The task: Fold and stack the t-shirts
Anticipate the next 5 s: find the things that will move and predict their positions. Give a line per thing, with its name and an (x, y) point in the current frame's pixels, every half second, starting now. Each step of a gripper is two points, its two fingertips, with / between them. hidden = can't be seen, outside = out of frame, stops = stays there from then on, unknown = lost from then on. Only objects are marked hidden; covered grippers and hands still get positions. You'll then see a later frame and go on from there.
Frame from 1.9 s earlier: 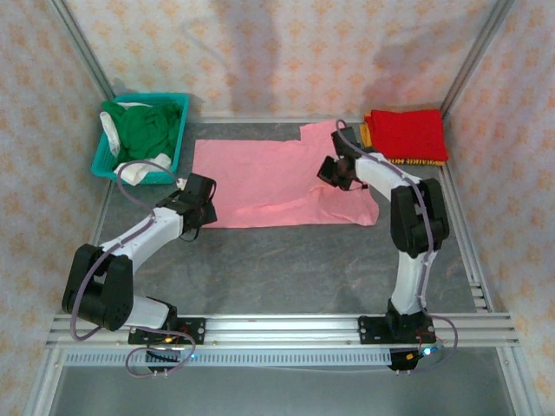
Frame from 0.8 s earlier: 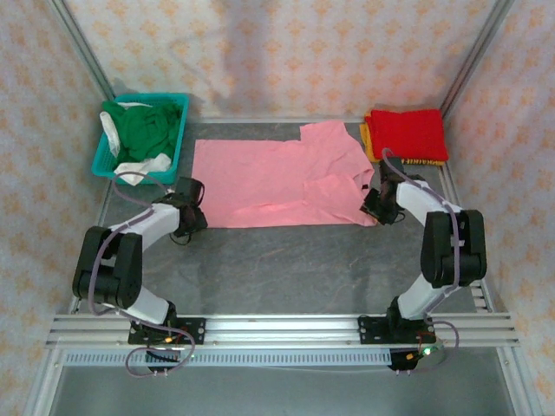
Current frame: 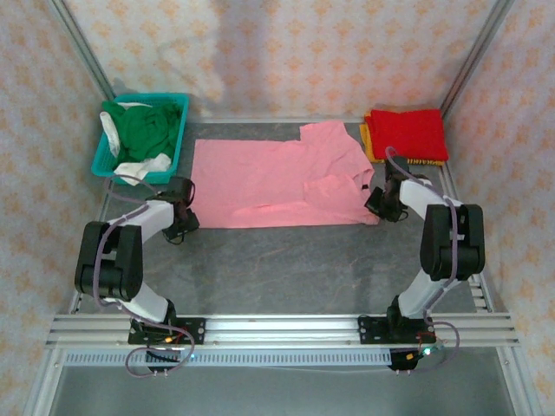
pink t-shirt: (284, 180) (284, 180) (284, 180) (284, 180) (283, 193) (290, 215) stops
robot's left gripper: (176, 231)/(188, 226) (175, 230)/(187, 225) (184, 209)/(198, 204) (197, 207)/(210, 203) (192, 232)/(204, 226) (189, 243)/(204, 236) (209, 164)/(228, 159) (225, 167)/(244, 164) (220, 184)/(239, 182) (198, 177)/(217, 172) (195, 173)/(214, 168)
robot's right gripper: (375, 213)/(375, 213) (380, 210)/(385, 214) (354, 187)/(362, 191) (333, 194)/(340, 198) (340, 216)/(347, 220) (345, 225)/(354, 231) (345, 131)/(358, 137) (336, 143)/(351, 147) (334, 144)/(346, 147) (339, 146)/(339, 146) (348, 122)/(348, 122)

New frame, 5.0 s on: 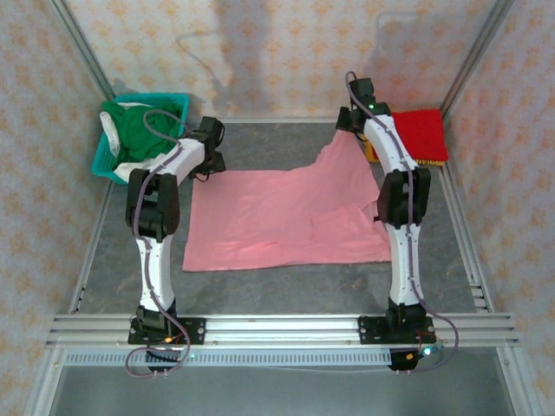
pink t-shirt: (291, 211) (294, 205) (295, 205) (295, 205) (295, 205) (294, 205) (293, 207) (290, 201) (290, 199) (289, 205) (288, 210)
robot's left gripper: (195, 173)/(214, 168) (191, 172)/(209, 167) (195, 169)/(211, 165) (199, 168)/(211, 164) (205, 165)/(206, 165) (200, 169)/(200, 169) (196, 169)/(196, 169) (198, 149)/(198, 149) (199, 162)/(199, 162) (193, 161)/(193, 161) (190, 174)/(191, 173)
robot's right gripper: (348, 124)/(348, 124) (357, 120)/(357, 120) (361, 124)/(361, 124) (359, 129)/(359, 129) (359, 134)/(359, 134) (364, 134)/(364, 134) (364, 144)/(364, 144) (366, 138)/(366, 138) (365, 133)/(365, 133) (367, 148)/(367, 148) (374, 168)/(374, 168)

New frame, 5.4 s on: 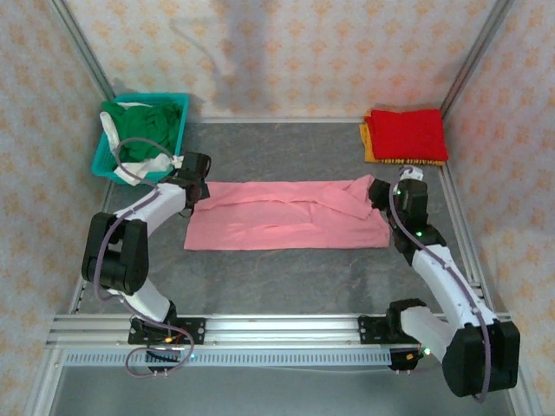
robot's left gripper: (183, 191)/(194, 188) (211, 179)/(223, 178) (214, 202)/(226, 201) (213, 204)/(225, 204) (211, 206)/(223, 206) (225, 204)/(241, 205) (231, 201)/(249, 204) (232, 204)/(249, 207) (232, 206)/(250, 208) (231, 205)/(249, 207) (228, 204)/(246, 206)
robot's right gripper: (377, 182)/(388, 186) (334, 162)/(346, 164) (333, 185)/(343, 186) (337, 189)/(337, 189) (329, 202)/(329, 202) (333, 183)/(344, 185) (330, 183)/(340, 185) (332, 186)/(339, 187) (334, 190)/(341, 191) (338, 193)/(338, 193) (328, 203)/(328, 203)

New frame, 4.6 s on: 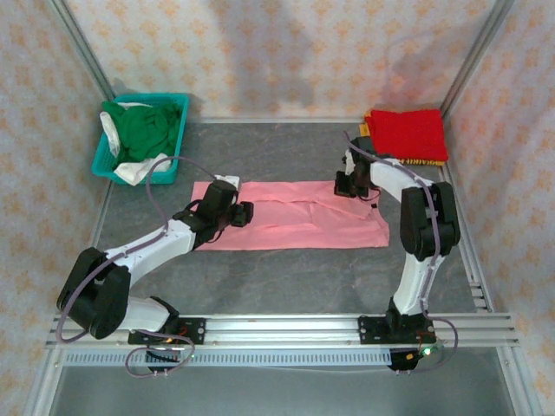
robot's left gripper: (230, 205)/(248, 207) (228, 204)/(246, 206) (227, 207)/(245, 209) (243, 206)/(260, 211) (246, 208)/(263, 214) (246, 209)/(263, 215) (244, 209)/(261, 215) (242, 207)/(260, 213) (239, 209)/(257, 214) stops
robot's right gripper: (339, 193)/(339, 193) (326, 208)/(326, 208) (326, 236)/(338, 237) (350, 201)/(360, 206) (357, 213)/(360, 214) (369, 235)/(372, 236) (357, 218)/(364, 222) (330, 222)/(336, 225) (325, 220)/(327, 221) (326, 218)/(326, 218) (328, 231)/(332, 234)

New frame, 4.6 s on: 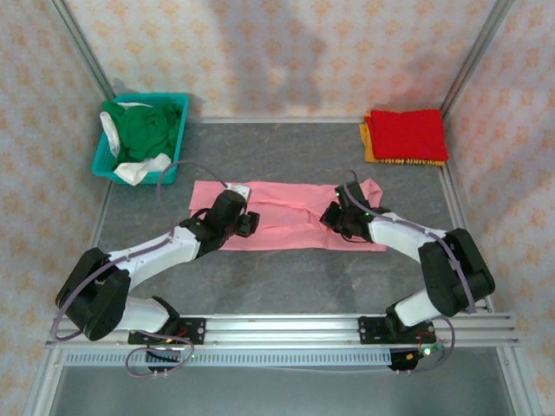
robot's left gripper: (235, 211)/(253, 216) (236, 208)/(254, 213) (273, 203)/(287, 210) (323, 219)/(329, 225) (324, 225)/(330, 232) (322, 226)/(322, 226) (320, 223)/(321, 224) (317, 226)/(317, 226) (316, 223)/(316, 223) (319, 221)/(319, 221) (302, 230)/(303, 231)
robot's right gripper: (326, 219)/(326, 219) (329, 227)/(334, 230) (347, 203)/(353, 207) (349, 208)/(353, 211) (348, 206)/(352, 209) (347, 206)/(351, 209) (354, 206)/(362, 211) (349, 227)/(355, 232) (352, 228)/(352, 228) (367, 224)/(367, 224) (371, 229)/(371, 229)

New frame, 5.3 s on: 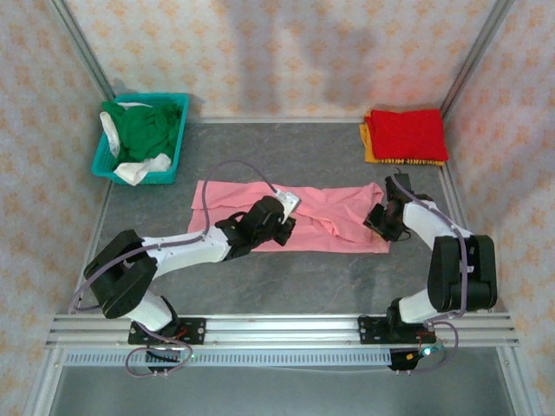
robot's left gripper: (291, 217)/(292, 218) (247, 193)/(250, 194) (215, 184)/(216, 184) (202, 193)/(203, 193) (194, 225)/(196, 225) (183, 238)/(187, 236) (207, 207)/(211, 206) (214, 206)/(216, 205) stops
robot's right gripper: (369, 226)/(378, 232) (346, 207)/(352, 210) (353, 216)/(359, 219) (362, 220)/(367, 223) (351, 206)/(357, 209) (330, 163)/(337, 167) (337, 172)/(345, 178) (333, 188)/(336, 191) (328, 184)/(330, 187) (330, 189)/(334, 193) (329, 193)/(332, 196)

